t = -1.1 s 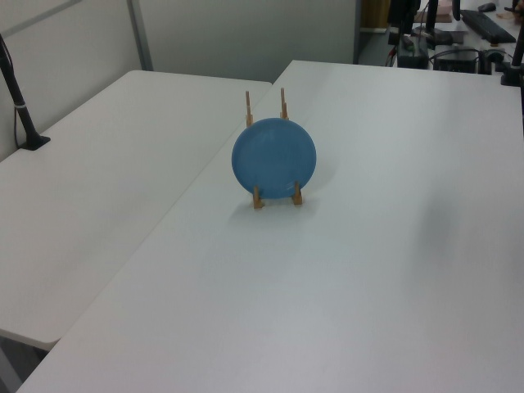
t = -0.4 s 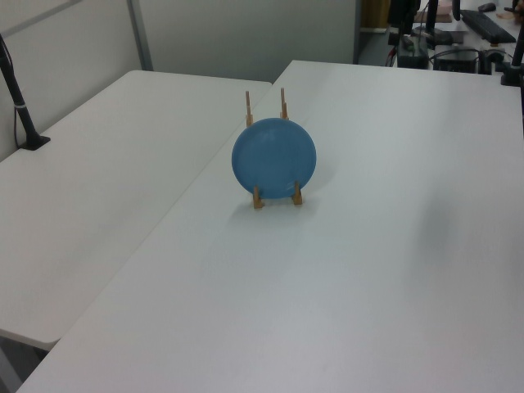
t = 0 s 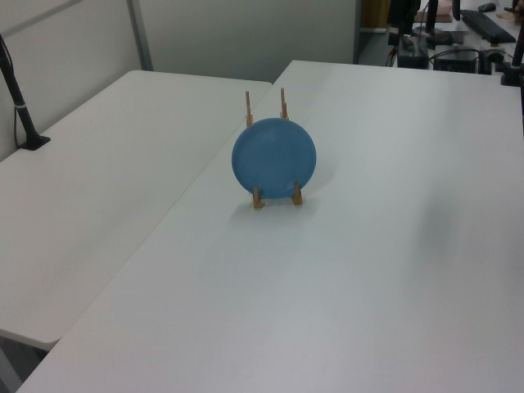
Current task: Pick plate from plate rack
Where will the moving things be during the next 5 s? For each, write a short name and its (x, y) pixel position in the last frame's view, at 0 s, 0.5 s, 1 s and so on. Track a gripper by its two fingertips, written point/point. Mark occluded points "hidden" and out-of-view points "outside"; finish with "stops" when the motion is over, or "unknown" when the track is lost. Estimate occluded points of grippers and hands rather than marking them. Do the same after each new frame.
blue plate: (273, 158) (273, 158) (273, 158) (273, 158) (273, 158) (273, 158) (272, 158) (262, 156) (262, 156) (263, 155) (262, 145)
gripper: (405, 34)/(393, 45) (400, 39)/(395, 50) (367, 36)/(357, 48) (316, 59)/(301, 73) (298, 79)/(284, 99) (292, 104)/(279, 123) (283, 118)/(280, 123) (281, 122)/(280, 125) (281, 122)/(280, 124) (281, 120)/(280, 122) (281, 113)/(280, 115)

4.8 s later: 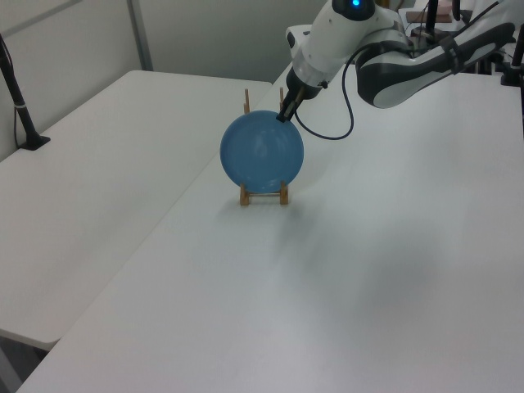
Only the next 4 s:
blue plate: (262, 151) (261, 136) (286, 122) (353, 104) (398, 119) (403, 145) (397, 162) stops
gripper: (281, 116)/(280, 119) (281, 107)/(279, 110) (294, 85)/(293, 86) (356, 71)/(356, 72) (400, 90)/(400, 91) (403, 122)/(403, 123) (395, 143)/(395, 144) (393, 132)/(393, 138) (405, 59)/(398, 65)

